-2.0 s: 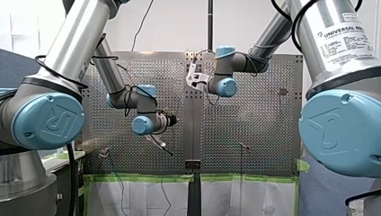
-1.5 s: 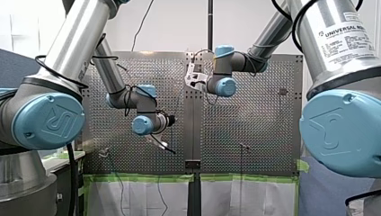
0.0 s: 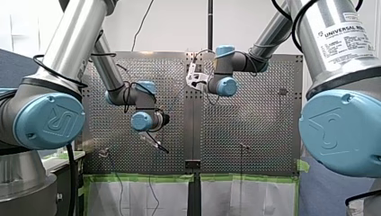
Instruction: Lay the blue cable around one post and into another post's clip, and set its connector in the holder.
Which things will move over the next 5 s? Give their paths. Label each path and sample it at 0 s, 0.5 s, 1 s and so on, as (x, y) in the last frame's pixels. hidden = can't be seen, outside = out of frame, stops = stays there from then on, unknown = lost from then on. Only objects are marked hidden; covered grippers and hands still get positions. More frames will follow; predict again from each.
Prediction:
blue cable: (152, 150) (143, 144) (132, 134) (120, 121) (114, 108) (108, 96) (103, 89) (99, 88) (95, 90) (96, 94) (97, 97)
robot's left gripper: (166, 118) (153, 109) (141, 97) (133, 79) (124, 61) (118, 39) (118, 40) (112, 41) (107, 47) (105, 55) (108, 65)
robot's right gripper: (195, 83) (196, 82) (193, 79) (189, 73) (185, 65) (178, 59) (173, 53) (168, 54) (166, 55) (165, 62) (166, 68)

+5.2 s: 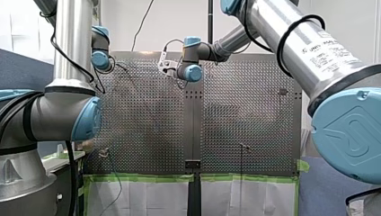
blue cable: (98, 99) (100, 101) (104, 101) (108, 100) (111, 96) (116, 91) (119, 85) (126, 84) (137, 84) (147, 85) (150, 99)
robot's left gripper: (107, 66) (108, 72) (112, 81) (114, 83) (112, 85) (115, 90) stops
robot's right gripper: (167, 69) (168, 71) (173, 78) (184, 89) (200, 97) (217, 104) (236, 112) (260, 119) (279, 129) (299, 153) (318, 175)

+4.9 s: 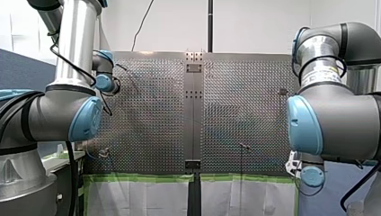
blue cable: (149, 97) (157, 110) (156, 116) (158, 119) (157, 119) stops
robot's left gripper: (116, 88) (119, 89) (126, 89) (133, 92) (130, 100) (124, 110) (128, 123) (128, 117) (131, 107) (130, 88) (124, 61)
robot's right gripper: (314, 171) (321, 190) (314, 184) (309, 175) (307, 175) (304, 175) (303, 175) (301, 175) stops

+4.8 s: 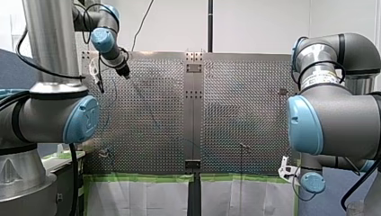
robot's left gripper: (126, 72) (123, 58) (122, 50) (123, 44) (121, 49) (119, 52) (114, 60) (114, 60) (107, 60) (111, 62) (116, 68)

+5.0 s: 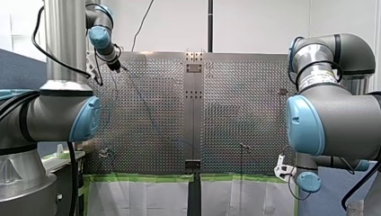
robot's left gripper: (116, 68) (110, 72) (108, 70) (102, 56) (106, 47) (107, 53) (108, 62) (109, 71) (110, 81) (108, 88) (110, 98)

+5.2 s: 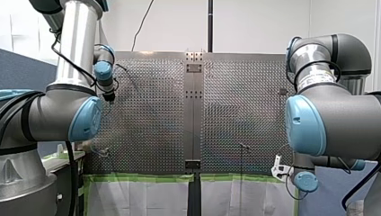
blue cable: (153, 113) (154, 113) (153, 116) (152, 118) (152, 120) stops
robot's left gripper: (110, 100) (112, 99) (112, 96) (112, 96) (110, 93) (110, 93) (108, 89) (110, 88) (111, 85) (112, 81) (110, 77)

